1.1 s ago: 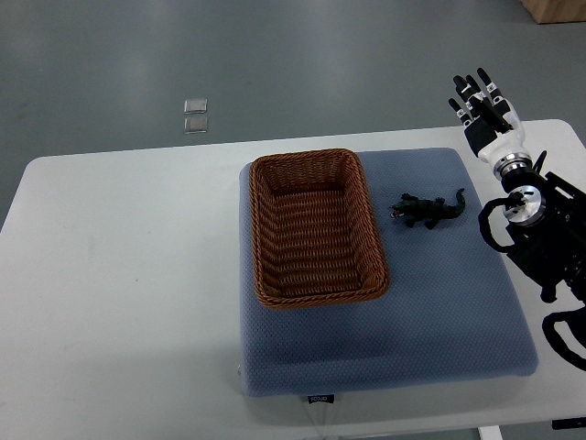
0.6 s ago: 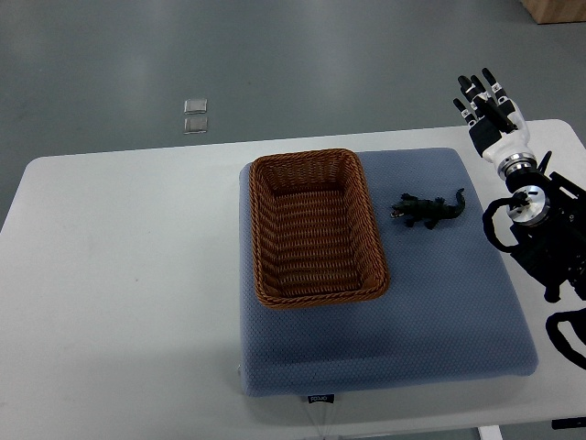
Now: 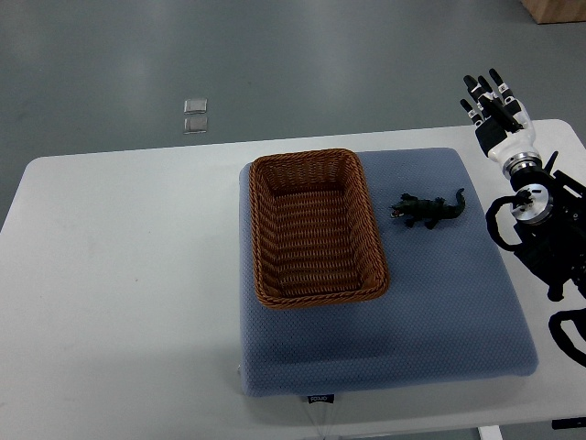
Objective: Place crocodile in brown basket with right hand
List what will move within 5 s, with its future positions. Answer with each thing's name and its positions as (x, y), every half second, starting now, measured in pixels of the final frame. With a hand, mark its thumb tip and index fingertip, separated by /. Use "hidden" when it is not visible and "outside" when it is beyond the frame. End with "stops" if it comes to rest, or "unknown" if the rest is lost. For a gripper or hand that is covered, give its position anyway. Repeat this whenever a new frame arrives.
dark green toy crocodile: (428, 209) (428, 209) (428, 209) (428, 209) (428, 209) (428, 209) (427, 207) (427, 203) (449, 163) (383, 131) (307, 167)
white and black robot hand: (468, 79)/(493, 71) (450, 68)/(482, 38) (455, 125)/(454, 92) (460, 183)/(426, 147) (459, 209)/(416, 176) (452, 215)/(417, 188) (449, 217)/(420, 193) (450, 215)/(424, 190) (472, 176)/(450, 149) (411, 144)/(383, 116) (337, 178)/(305, 151)

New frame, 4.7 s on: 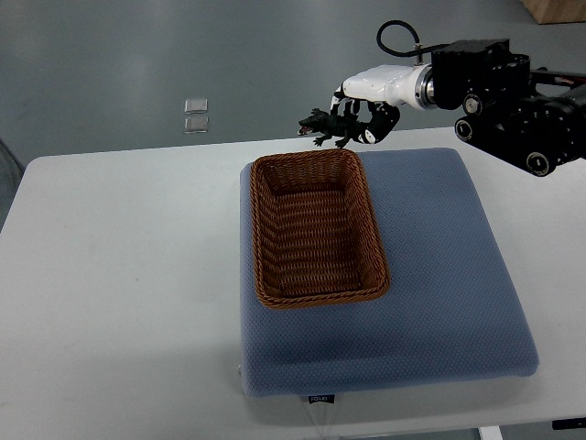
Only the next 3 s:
dark green toy crocodile: (334, 126) (289, 195) (297, 216) (303, 225) stops
white and black robot hand: (363, 139)/(333, 112) (319, 203)/(286, 177) (324, 219)/(287, 197) (339, 209)/(289, 170) (343, 96)/(342, 30) (392, 90)/(413, 50) (430, 84)/(469, 66)

